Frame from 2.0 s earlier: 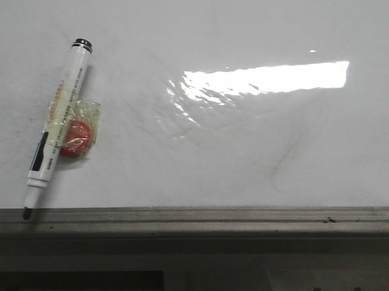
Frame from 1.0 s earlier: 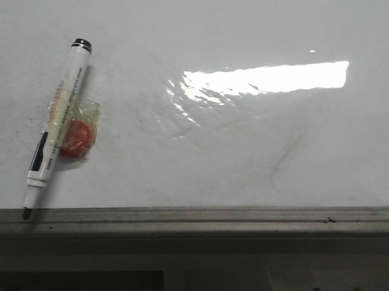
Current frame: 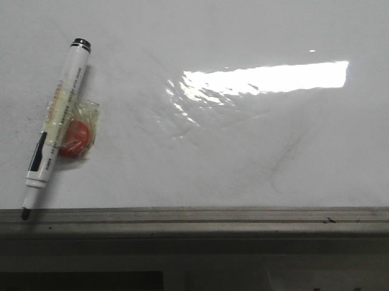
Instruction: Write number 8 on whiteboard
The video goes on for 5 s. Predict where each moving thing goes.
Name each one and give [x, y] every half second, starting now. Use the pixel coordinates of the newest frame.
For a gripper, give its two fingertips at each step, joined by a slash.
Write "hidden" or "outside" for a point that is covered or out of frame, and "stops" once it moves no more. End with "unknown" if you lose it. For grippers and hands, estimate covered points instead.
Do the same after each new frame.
white marker with taped red magnet: [63, 123] [63, 123] [63, 123] [63, 123] [63, 123] [63, 123] [64, 123] [75, 134] [99, 113] [115, 92] [115, 85]
left gripper: outside outside outside outside outside outside [81, 126]/[63, 120] [94, 130]/[80, 123] [116, 111]/[103, 101] [130, 94]/[117, 78] [132, 88]/[119, 64]
right gripper: outside outside outside outside outside outside outside outside outside [305, 29]/[324, 54] [215, 28]/[244, 45]

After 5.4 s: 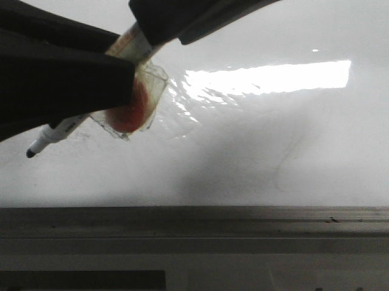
white marker with taped red magnet: [115, 79] [143, 59] [170, 38] [198, 18] [212, 23] [188, 5] [173, 16] [159, 42] [137, 64] [85, 69] [50, 75]
left gripper: [133, 84]/[120, 53] outside outside outside outside outside outside outside [133, 122]/[106, 97] [91, 121]/[67, 113] [63, 119]/[39, 121]
right gripper: [143, 27]/[181, 38] outside outside outside outside outside outside outside [155, 11]/[192, 23] [142, 13]/[208, 31] [136, 19]/[221, 39]

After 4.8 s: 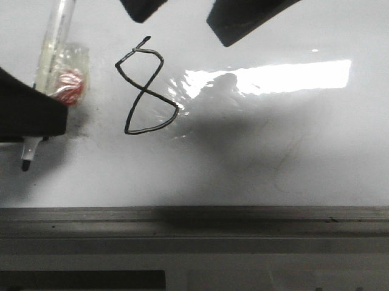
white marker with taped red magnet: [55, 72] [44, 80] [38, 85] stops
left gripper: [66, 120]/[44, 122] [58, 116]/[32, 119] [41, 99]/[17, 107] [22, 78]/[5, 91] outside outside outside outside outside outside outside
right gripper: [134, 15]/[218, 35] [139, 24]/[225, 44] [161, 27]/[220, 41] [215, 15]/[231, 23] [257, 5]/[267, 13] outside outside outside outside outside outside

